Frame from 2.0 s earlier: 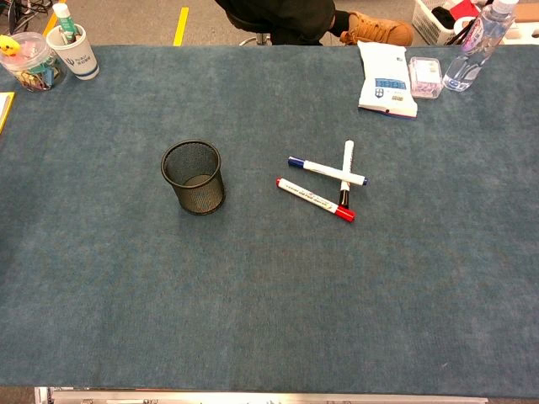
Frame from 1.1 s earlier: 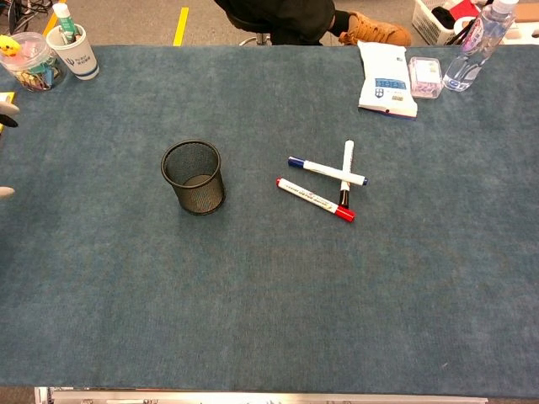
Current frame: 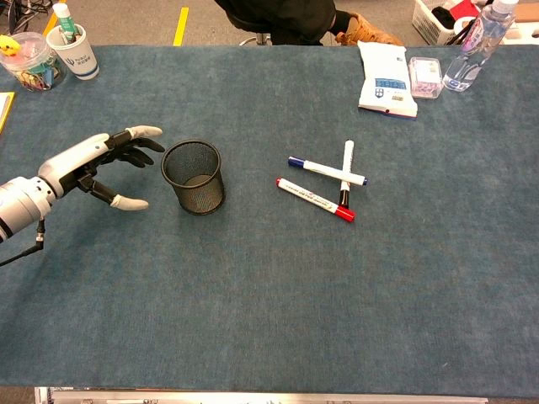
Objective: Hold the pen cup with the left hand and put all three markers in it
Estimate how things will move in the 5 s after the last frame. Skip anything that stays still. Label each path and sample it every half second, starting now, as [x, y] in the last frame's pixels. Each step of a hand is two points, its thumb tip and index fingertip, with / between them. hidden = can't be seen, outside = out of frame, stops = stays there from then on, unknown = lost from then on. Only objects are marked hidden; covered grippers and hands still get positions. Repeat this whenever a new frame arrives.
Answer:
black mesh pen cup: [195, 177] [195, 177] [195, 177] [195, 178] [197, 179] [192, 171] [184, 161] [175, 157] [165, 159] [157, 161] [155, 161]
left robot hand: [147, 205]/[162, 132] [164, 200]/[179, 139] [187, 200]/[196, 141] [200, 198]/[211, 140] [204, 199]/[211, 144] [201, 192]/[206, 135] [193, 188]/[202, 126] [184, 185]/[197, 122] [172, 189]/[189, 125] [165, 191]/[182, 127] [163, 192]/[181, 128]
right robot hand: outside outside outside outside outside [537, 139]/[529, 59] [462, 152]/[448, 101] [371, 160]/[360, 128] [335, 170]/[326, 144] [319, 166]/[312, 143] [313, 171]/[306, 149]

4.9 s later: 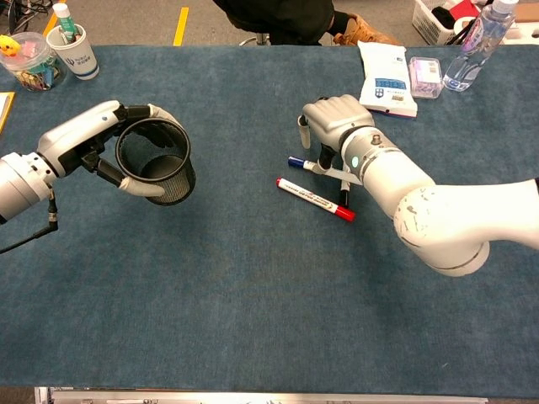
black mesh pen cup: [156, 162] [154, 161] [150, 159] [148, 158] [147, 158] [149, 157] [164, 160] [191, 163] [206, 157] [200, 150] [188, 142]
blue-capped marker: [328, 171] [328, 171] [326, 167] [324, 161] [322, 152] [311, 132] [257, 89] [192, 55] [171, 91] [190, 127] [192, 146]
left robot hand: [163, 192]/[181, 128] [162, 191]/[179, 127] [159, 189]/[176, 126] [156, 188]/[173, 125] [156, 188]/[173, 125] [158, 185]/[172, 122] [171, 187]/[185, 123] [199, 189]/[208, 124] [214, 180]/[223, 116] [207, 173]/[213, 108] [196, 166]/[203, 101]
right robot hand: [313, 169]/[307, 147] [313, 178]/[306, 157] [308, 175]/[302, 157] [303, 173]/[298, 157] [301, 168]/[296, 153] [288, 140]/[284, 125] [239, 88]/[237, 69] [176, 47]/[174, 23] [155, 83]/[150, 59] [168, 94]/[146, 35] [238, 101]/[217, 48]

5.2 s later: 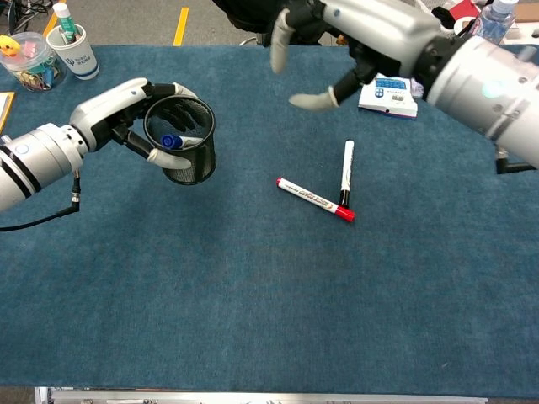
black mesh pen cup: [182, 140] [182, 148] [181, 151] [180, 153] [181, 153] [181, 154] [186, 153] [196, 151] [201, 146] [196, 139] [185, 139]
blue-capped marker: [185, 144] [185, 152] [184, 155] [183, 157] [184, 157] [184, 157] [189, 156] [200, 154] [205, 149] [200, 144] [188, 144]
black-capped marker: [346, 174] [346, 174] [346, 174] [346, 174] [346, 174] [347, 174] [318, 133] [264, 88] [217, 87] [216, 119] [199, 131]
left robot hand: [190, 164]/[199, 99] [190, 174]/[201, 110] [188, 177]/[200, 113] [187, 178]/[199, 115] [188, 178]/[199, 115] [189, 179]/[200, 116] [193, 177]/[204, 115] [203, 174]/[212, 112] [209, 169]/[217, 106] [204, 163]/[212, 100] [193, 163]/[202, 101]
right robot hand: [291, 100]/[277, 71] [366, 166]/[351, 149] [359, 189]/[345, 175] [352, 192]/[340, 180] [350, 199]/[339, 187] [346, 195]/[336, 186] [321, 145]/[313, 134] [276, 86]/[268, 72] [228, 82]/[217, 64] [238, 107]/[216, 68] [294, 121]/[256, 40]

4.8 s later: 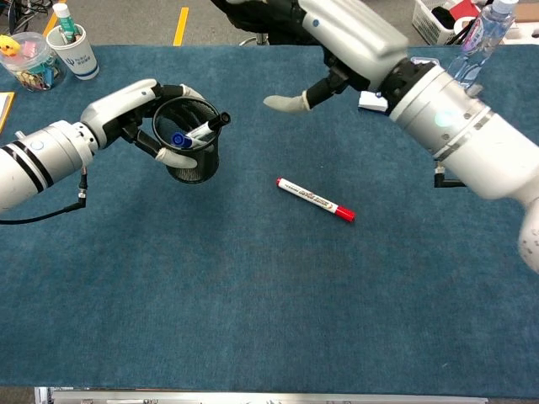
black mesh pen cup: [188, 140] [179, 139] [174, 141] [171, 141] [169, 140] [168, 141] [166, 141] [162, 140] stops
blue-capped marker: [191, 144] [183, 145] [178, 146] [174, 146] [172, 145] [171, 146] [170, 145] [166, 144] stops
black-capped marker: [202, 131] [193, 131] [187, 133] [184, 133] [182, 132] [181, 133] [179, 132] [175, 131] stops
red-capped marker: [316, 199] [316, 199] [316, 199] [316, 199] [316, 199] [316, 199] [315, 202] [313, 206] [312, 203] [310, 195] [311, 182]
left robot hand: [196, 163]/[205, 101] [187, 163]/[195, 101] [182, 165]/[191, 102] [179, 165]/[187, 102] [178, 164]/[186, 101] [177, 165]/[185, 102] [175, 164]/[183, 102] [171, 163]/[179, 101] stops
right robot hand: [264, 101]/[229, 0] [352, 162]/[309, 120] [351, 181]/[316, 147] [335, 199]/[307, 171] [312, 209]/[296, 181] [296, 206]/[297, 178] [284, 209]/[294, 185] [282, 212]/[289, 193] [288, 209]/[289, 195] [293, 206]/[289, 195] [294, 193]/[289, 183]

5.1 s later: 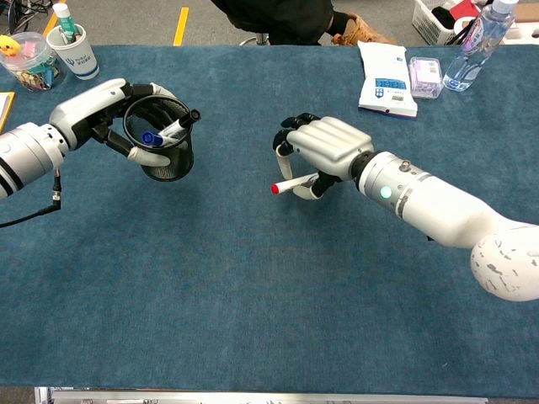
black mesh pen cup: [160, 138] [171, 140] [188, 141] [195, 139] [195, 138] [191, 145] [184, 155] [182, 163] stops
blue-capped marker: [163, 141] [175, 144] [192, 146] [200, 145] [199, 143] [197, 153] [192, 163] [188, 172] [177, 170] [171, 166] [169, 165]
black-capped marker: [173, 129] [184, 131] [202, 132] [210, 131] [209, 128] [203, 142] [195, 155] [191, 165] [185, 164] stops
red-capped marker: [312, 178] [285, 110] [214, 56] [170, 63] [179, 109] [189, 137] [189, 151] [185, 161] [180, 157] [179, 154] [179, 148]
left robot hand: [169, 161]/[177, 99] [180, 163]/[188, 101] [196, 165]/[205, 102] [204, 164]/[212, 100] [203, 163]/[211, 99] [199, 169]/[207, 107] [193, 177]/[201, 120] [190, 186]/[204, 134] [179, 180]/[194, 103] [134, 159]/[149, 74] [79, 137]/[81, 44]
right robot hand: [294, 189]/[289, 178] [271, 114]/[267, 97] [203, 49]/[200, 29] [159, 59]/[156, 40] [143, 82]/[126, 16] [195, 50]/[180, 3] [263, 38]/[248, 0] [290, 33]/[278, 0] [310, 25]/[304, 0] [385, 49]/[383, 5] [484, 91]/[482, 24]

